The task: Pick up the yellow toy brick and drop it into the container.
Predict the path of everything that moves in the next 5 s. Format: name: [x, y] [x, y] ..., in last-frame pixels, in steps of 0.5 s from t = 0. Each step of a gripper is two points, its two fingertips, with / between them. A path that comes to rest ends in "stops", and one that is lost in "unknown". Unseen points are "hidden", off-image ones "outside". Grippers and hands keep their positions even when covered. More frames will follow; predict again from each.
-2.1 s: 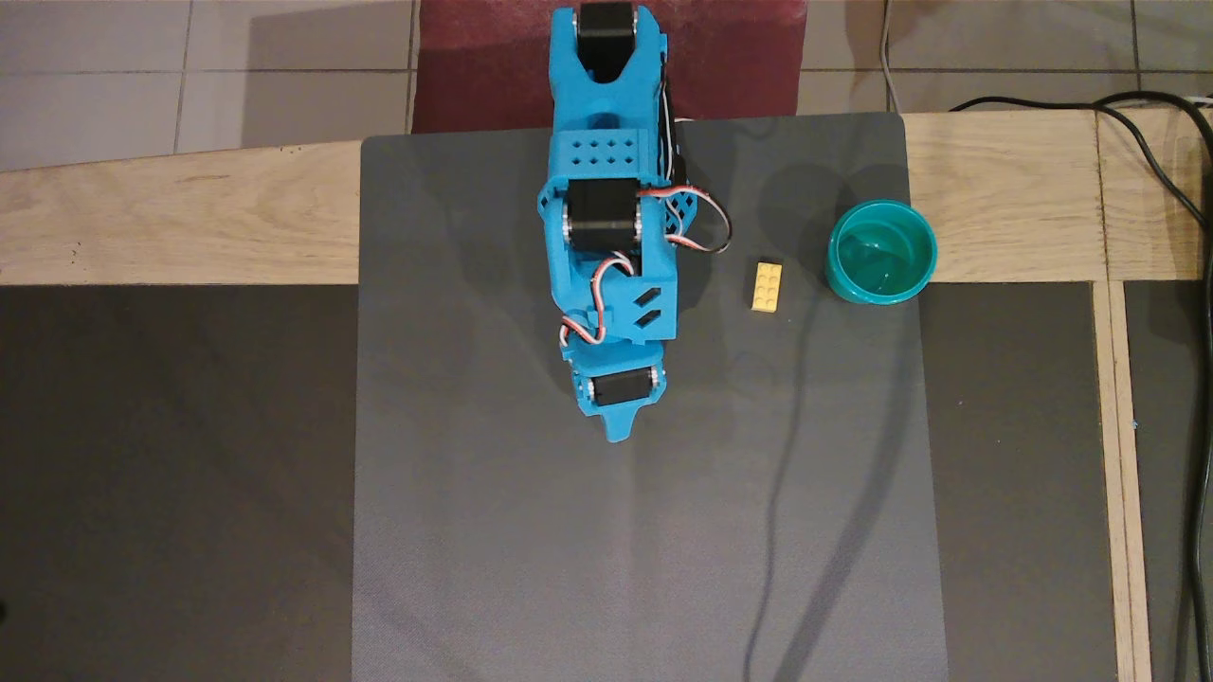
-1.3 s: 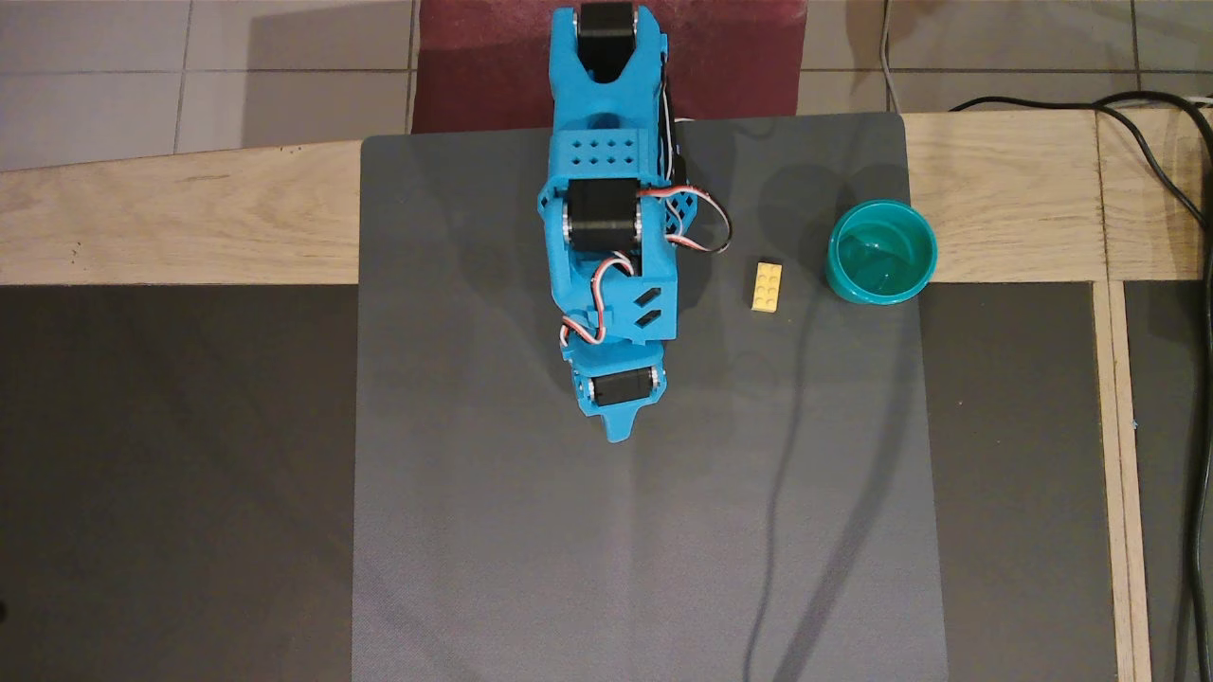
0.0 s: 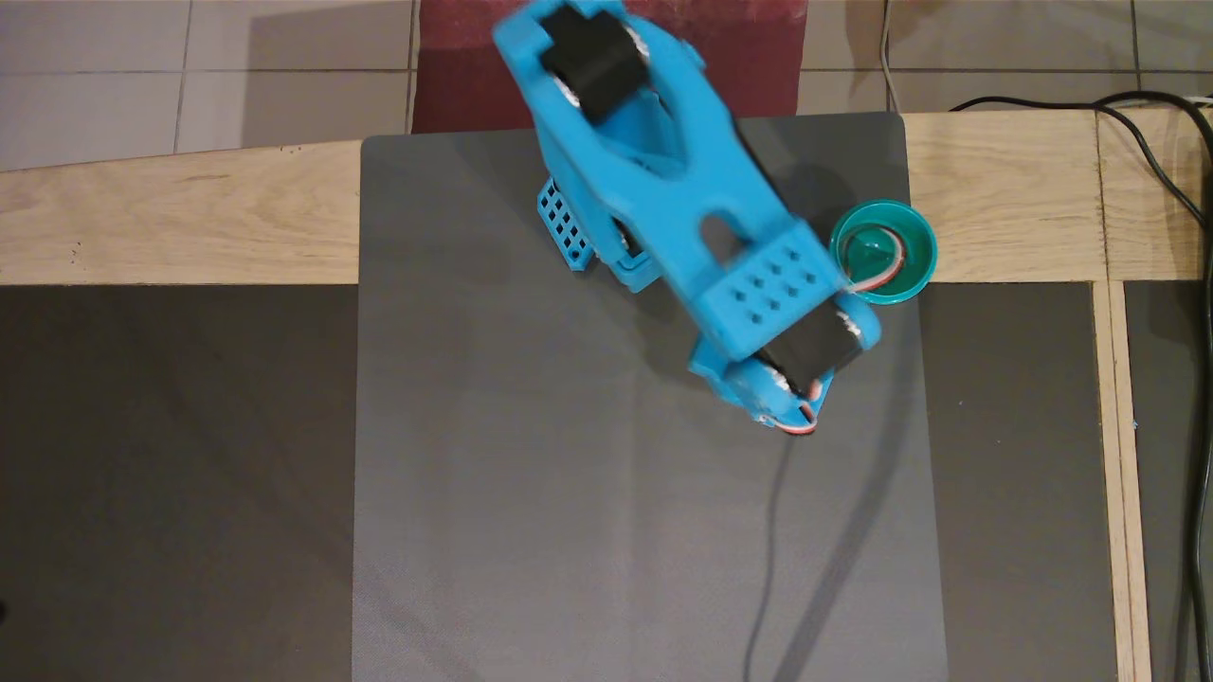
blue robot gripper: [768, 354]/[737, 328] [778, 334]/[743, 312] [789, 314]/[748, 295] [796, 298]/[751, 283] [789, 303]/[746, 286] [782, 307]/[741, 289] [745, 332]/[709, 304] [775, 314]/[736, 294] [803, 287]/[760, 277] [789, 285]/[754, 279] [777, 290]/[755, 281]

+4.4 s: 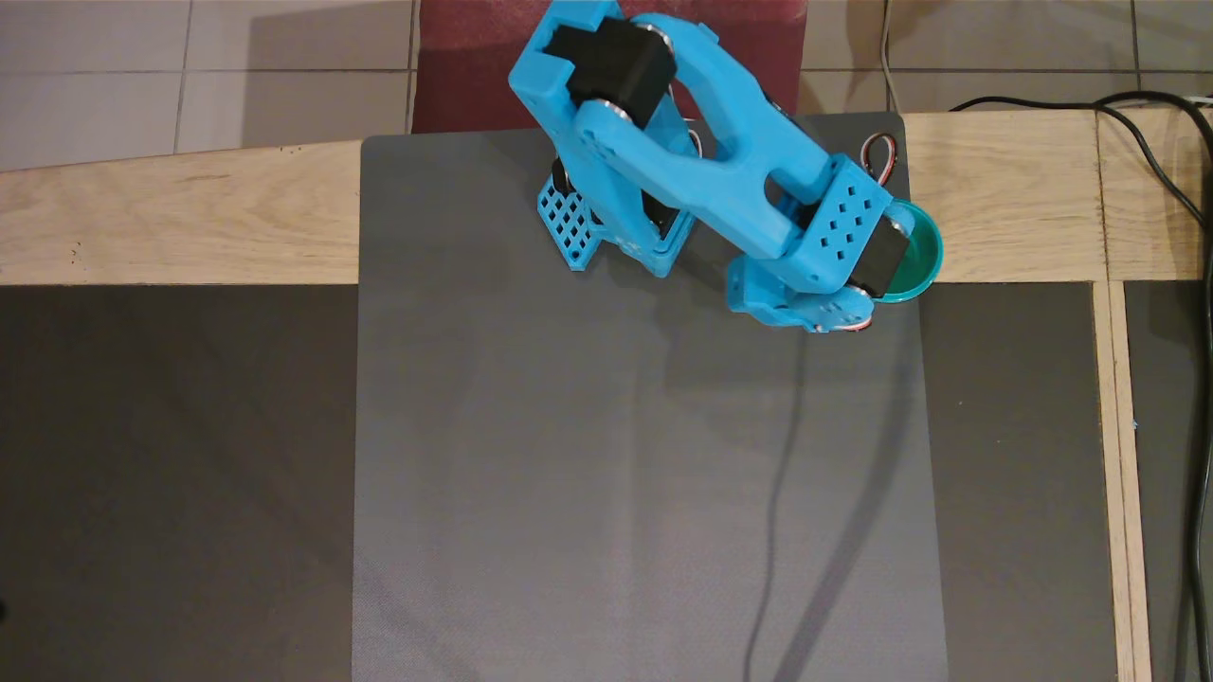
yellow toy brick: hidden hidden hidden hidden hidden hidden [889, 233] [894, 237] [898, 248] hidden [866, 269]
blue robot gripper: [792, 284]/[754, 278] [777, 290]/[754, 280] [778, 291]/[756, 282] [780, 311]/[757, 300] [809, 303]/[785, 293] [856, 267]/[830, 260] [902, 231]/[876, 227] [908, 235]/[881, 231] [919, 233]/[881, 231] [910, 284]/[874, 271] [735, 472]/[720, 441]

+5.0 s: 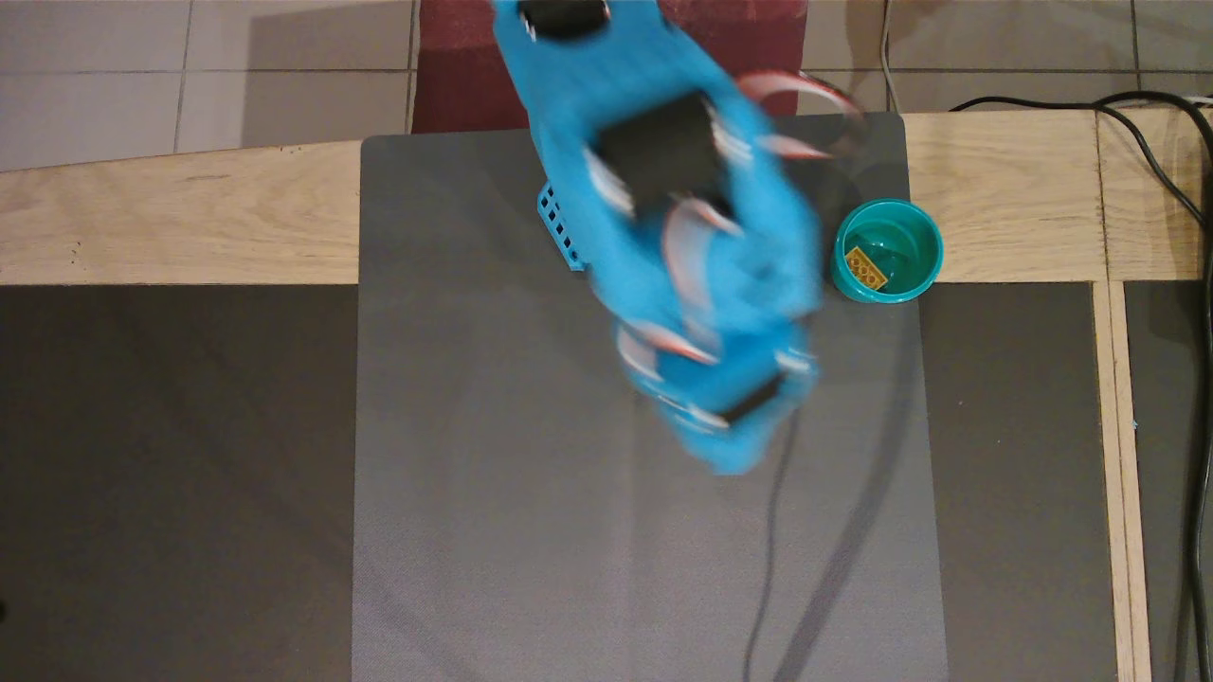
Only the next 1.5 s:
blue robot gripper: [735, 472]/[720, 441] [579, 460]/[583, 437] [589, 459]/[593, 437] [612, 462]/[612, 441]

